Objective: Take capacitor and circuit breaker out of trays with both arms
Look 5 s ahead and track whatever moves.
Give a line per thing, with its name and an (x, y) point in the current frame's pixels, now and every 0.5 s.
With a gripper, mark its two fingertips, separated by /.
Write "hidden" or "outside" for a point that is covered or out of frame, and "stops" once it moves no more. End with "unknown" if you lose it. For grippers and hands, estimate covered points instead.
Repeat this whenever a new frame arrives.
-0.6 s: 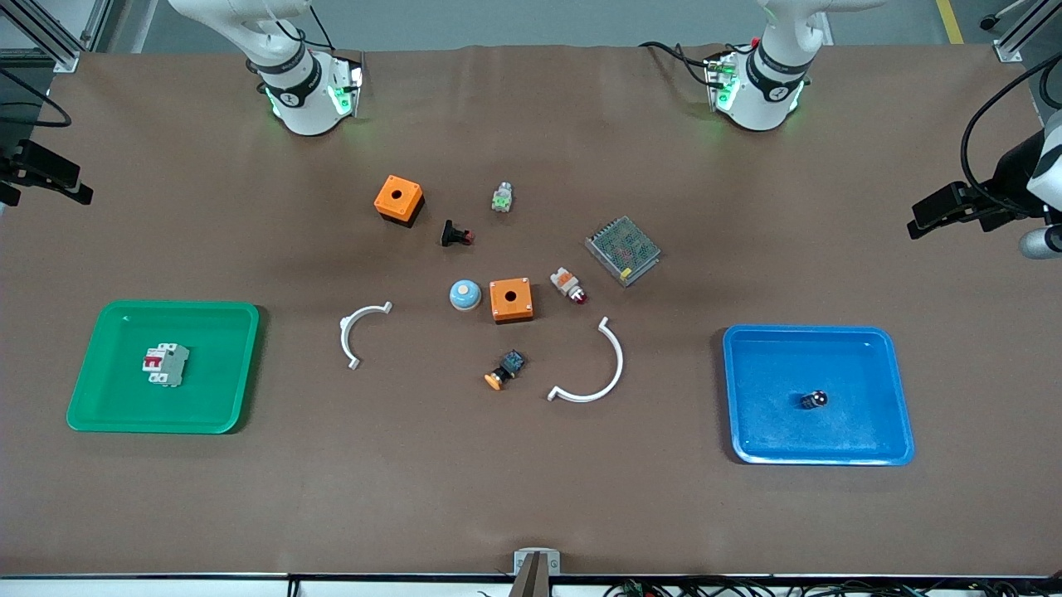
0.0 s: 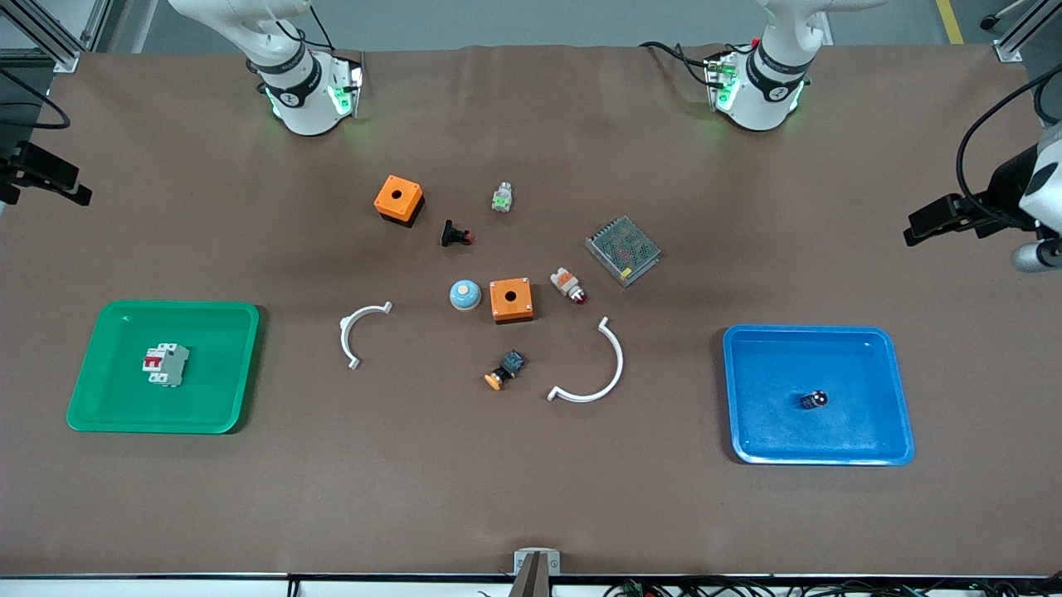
white and red circuit breaker: (164, 365) (164, 365) (164, 365) (164, 365) (164, 365) (164, 365) (164, 365) (168, 366) (198, 369) (322, 359) (385, 357)
small black capacitor: (813, 400) (813, 400) (813, 400) (813, 400) (813, 400) (813, 400) (784, 391) (727, 377) (606, 354) (582, 362) (579, 362)
robot's left gripper: (908, 241)/(972, 233) (870, 299)/(926, 289) (830, 375)/(880, 367) (801, 396)/(845, 388) (797, 403)/(834, 396) (805, 403)/(821, 400) (807, 409)/(823, 406) (718, 384)/(734, 380) (610, 358)/(626, 354) (591, 368)/(606, 364) (589, 367)/(605, 363)
robot's right gripper: (22, 199)/(88, 200) (2, 219)/(67, 225) (46, 302)/(99, 311) (86, 343)/(129, 347) (117, 359)/(161, 360) (133, 361)/(176, 361) (147, 361)/(180, 361) (156, 366)/(174, 366) (188, 366)/(207, 365) (324, 354)/(344, 355) (383, 351)/(401, 353)

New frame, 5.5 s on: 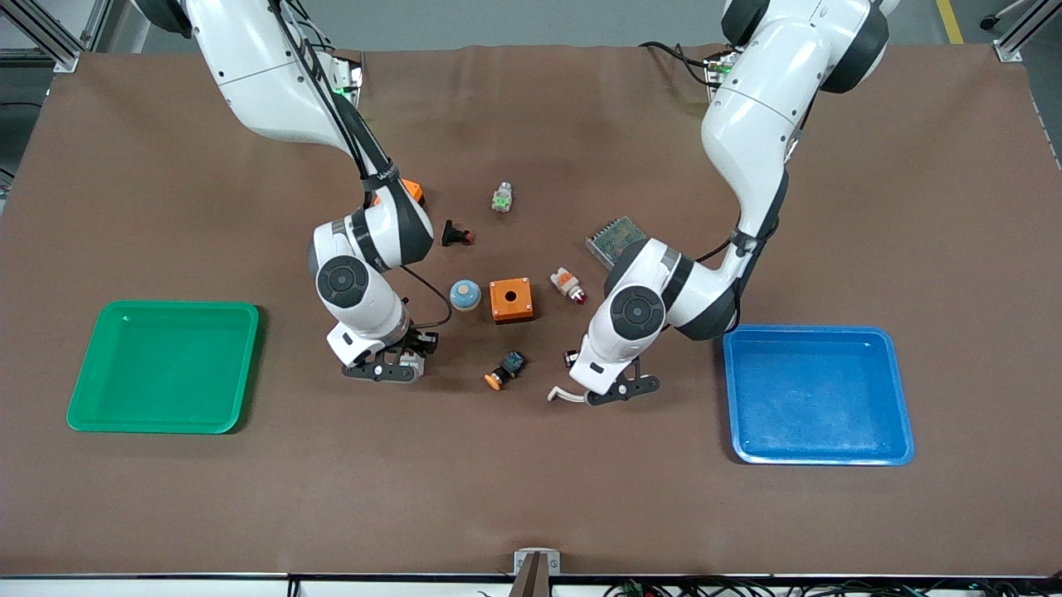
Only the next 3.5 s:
robot's left gripper: (584, 363)/(599, 359) (583, 365)/(617, 356) (691, 347)/(744, 338) (852, 273)/(912, 268) (882, 247)/(945, 242) (894, 260)/(961, 254) (893, 257)/(959, 252) (887, 254)/(953, 249)
robot's right gripper: (404, 351)/(422, 353) (392, 354)/(422, 356) (332, 360)/(379, 362) (212, 344)/(265, 342) (129, 307)/(186, 309) (60, 282)/(119, 285) stops

